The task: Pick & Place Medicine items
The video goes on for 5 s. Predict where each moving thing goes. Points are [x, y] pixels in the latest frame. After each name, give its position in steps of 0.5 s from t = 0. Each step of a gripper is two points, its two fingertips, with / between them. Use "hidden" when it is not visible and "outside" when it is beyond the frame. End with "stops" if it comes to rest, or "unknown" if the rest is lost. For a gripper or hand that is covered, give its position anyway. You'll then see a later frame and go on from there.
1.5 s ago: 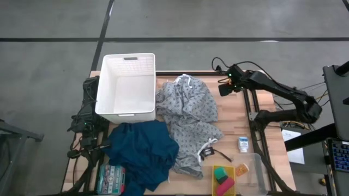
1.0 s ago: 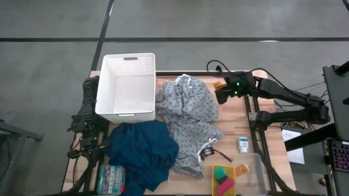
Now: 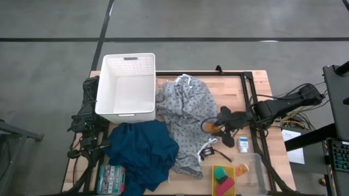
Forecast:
orange pill bottle: [211, 127] [218, 145] [225, 162] [231, 168] [238, 175] [241, 175] [243, 175] [245, 174] [246, 175] [248, 177] [249, 177]
robot's right gripper: [211, 134]/[211, 127] [217, 154]/[216, 147] [223, 163]/[221, 156] [234, 169]/[231, 162] [243, 178]/[238, 170] [245, 182]/[239, 174] [250, 183]/[243, 176] [250, 177]/[244, 170] [250, 173]/[244, 167] [250, 174]/[244, 167] [251, 176]/[242, 165]

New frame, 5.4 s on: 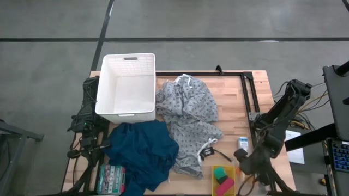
robot's right gripper: [253, 183]/[241, 172] [241, 179]/[230, 166] [225, 164]/[215, 149] [207, 140]/[200, 127] [195, 109]/[196, 96] [196, 99]/[201, 88] [195, 97]/[200, 86] [195, 100]/[200, 89] [213, 108]/[219, 99] [225, 118]/[232, 108] [233, 130]/[237, 120]

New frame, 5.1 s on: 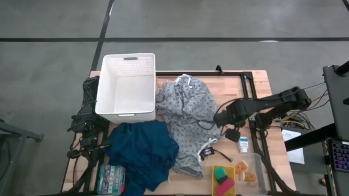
robot's right gripper: [235, 132]/[239, 121] [242, 140]/[247, 130] [241, 144]/[246, 134] [240, 147]/[244, 137] [240, 151]/[245, 141] [238, 152]/[242, 142] [239, 151]/[242, 142] [239, 151]/[242, 141] [239, 150]/[243, 140] [249, 154]/[252, 143] [253, 152]/[254, 140]

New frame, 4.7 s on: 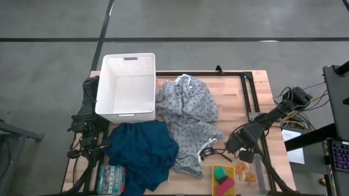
robot's right gripper: [251, 155]/[254, 143] [254, 150]/[254, 138] [249, 150]/[250, 138] [241, 144]/[244, 133] [242, 147]/[245, 136] [240, 148]/[244, 137] [240, 148]/[243, 138] [241, 146]/[242, 140] [241, 145]/[242, 140] [239, 140]/[240, 135] [232, 138]/[233, 132]

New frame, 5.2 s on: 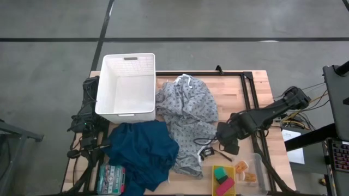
robot's right gripper: [229, 140]/[230, 134] [233, 157]/[233, 151] [245, 180]/[242, 173] [251, 181]/[248, 174] [251, 182]/[248, 175] [251, 183]/[248, 174] [250, 183]/[247, 173] [243, 184]/[239, 174] [226, 158]/[223, 148] [203, 140]/[205, 130] [191, 126]/[195, 117]

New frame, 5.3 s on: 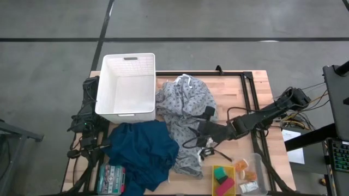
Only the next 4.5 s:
grey patterned hospital gown: [189, 122] [189, 122] [189, 122] [189, 122] [189, 121] [187, 119] [186, 118] [186, 117] [189, 114] [194, 108]
robot's right gripper: [188, 126]/[191, 116] [189, 126]/[192, 116] [190, 127]/[193, 113] [192, 128]/[195, 115] [187, 123]/[192, 111] [184, 121]/[187, 111] [184, 116]/[184, 115] [184, 115]/[184, 115] [189, 104]/[189, 104] [203, 90]/[203, 90]

